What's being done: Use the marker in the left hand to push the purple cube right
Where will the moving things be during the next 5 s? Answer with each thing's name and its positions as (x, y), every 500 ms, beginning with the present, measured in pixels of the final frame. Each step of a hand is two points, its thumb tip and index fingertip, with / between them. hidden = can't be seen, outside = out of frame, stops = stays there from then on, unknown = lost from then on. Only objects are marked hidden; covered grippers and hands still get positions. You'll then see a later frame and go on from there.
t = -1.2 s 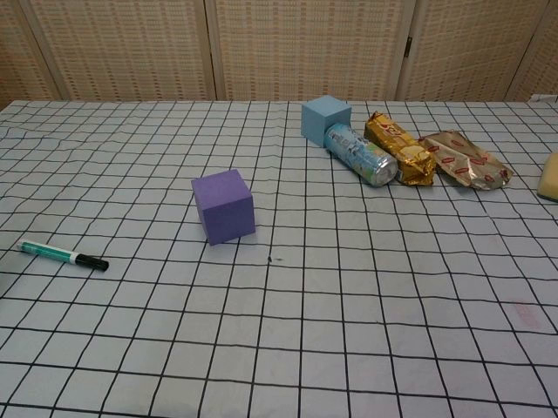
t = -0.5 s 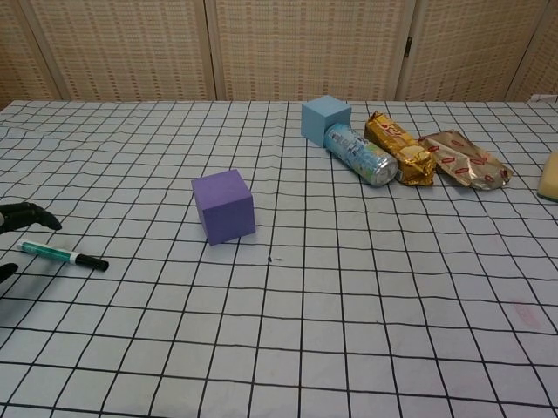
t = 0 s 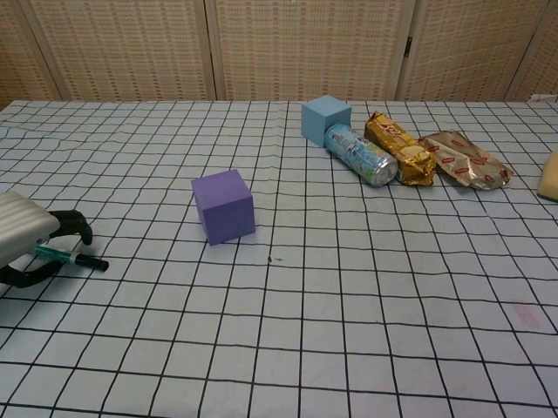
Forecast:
green marker with black cap: (63, 255) (52, 256) (49, 238) (61, 216) (112, 212) (159, 205) (183, 199) (182, 197) (145, 183) (126, 171) (178, 180)
purple cube: (223, 206) (223, 206) (223, 206) (223, 206) (223, 206) (231, 204) (251, 196) (250, 198) (244, 202) (241, 204) (247, 205)
left robot hand: (60, 263)/(87, 242) (48, 259)/(59, 251) (41, 245)/(55, 232) (56, 224)/(65, 210) (103, 219)/(109, 206) (150, 213)/(156, 200) (177, 208)/(183, 194) (177, 206)/(183, 192) (140, 191)/(148, 178) (121, 178)/(130, 166) (171, 186)/(183, 175)

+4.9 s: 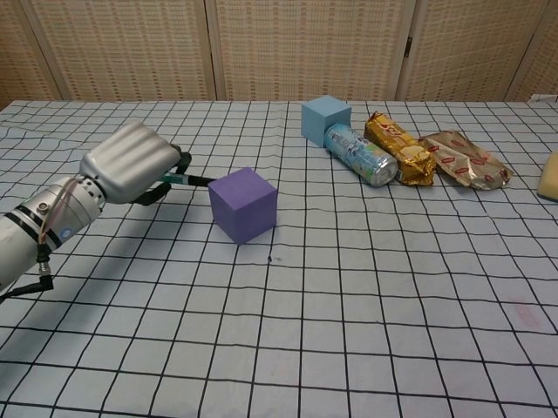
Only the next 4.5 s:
green marker with black cap: (174, 179) (194, 185) (230, 209) (261, 221) (288, 224) (261, 221) (187, 220) (86, 234) (74, 245) (74, 245)
purple cube: (243, 204) (260, 209) (303, 224) (335, 229) (355, 227) (363, 226) stops
left robot hand: (167, 185)/(180, 173) (187, 191)/(199, 179) (223, 215)/(235, 203) (253, 227)/(266, 214) (279, 231)/(292, 218) (254, 228)/(266, 215) (182, 227)/(193, 214) (80, 243)/(100, 221) (48, 242)/(88, 192) (0, 179)/(11, 137)

